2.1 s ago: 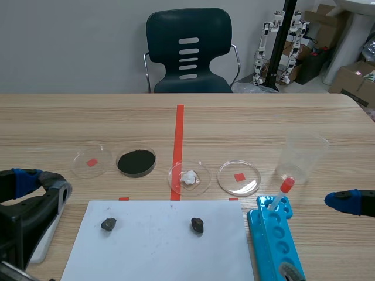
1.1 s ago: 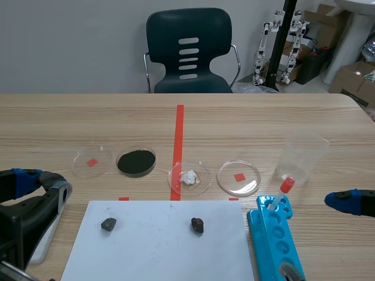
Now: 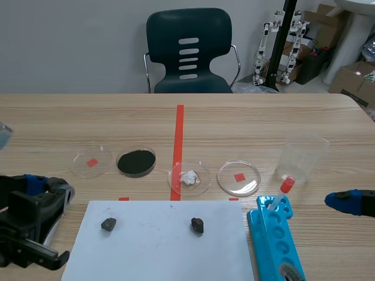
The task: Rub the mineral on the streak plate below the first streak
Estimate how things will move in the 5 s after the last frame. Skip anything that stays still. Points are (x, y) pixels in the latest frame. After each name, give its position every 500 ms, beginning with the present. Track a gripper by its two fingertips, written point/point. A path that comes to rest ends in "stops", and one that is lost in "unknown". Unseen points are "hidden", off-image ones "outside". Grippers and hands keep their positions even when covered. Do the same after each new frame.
robot's left gripper: (43, 184)/(58, 188) (29, 220)/(41, 223) (6, 230)/(19, 231) (14, 230)/(28, 230) (11, 239)/(24, 238) (20, 239)/(33, 238) (19, 239)/(32, 238) (36, 237)/(48, 236) (9, 236)/(22, 235) (15, 237)/(28, 236) (28, 237)/(40, 237)

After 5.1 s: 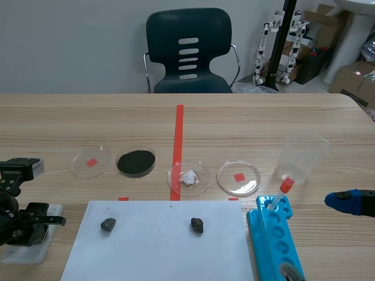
robot's left gripper: (24, 239)/(36, 238) (2, 238)/(16, 238) (33, 239)/(45, 238) (9, 238)/(23, 238) (18, 240)/(31, 240) (30, 241)/(42, 240) outside outside outside/(2, 213) (22, 203)/(35, 206) (45, 221)/(57, 227)

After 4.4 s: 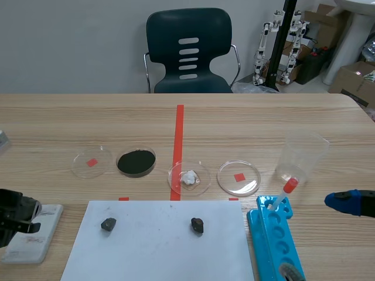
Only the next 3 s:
robot's left gripper: (15, 204)/(28, 206) (45, 219)/(57, 224) (42, 220)/(55, 228) stops

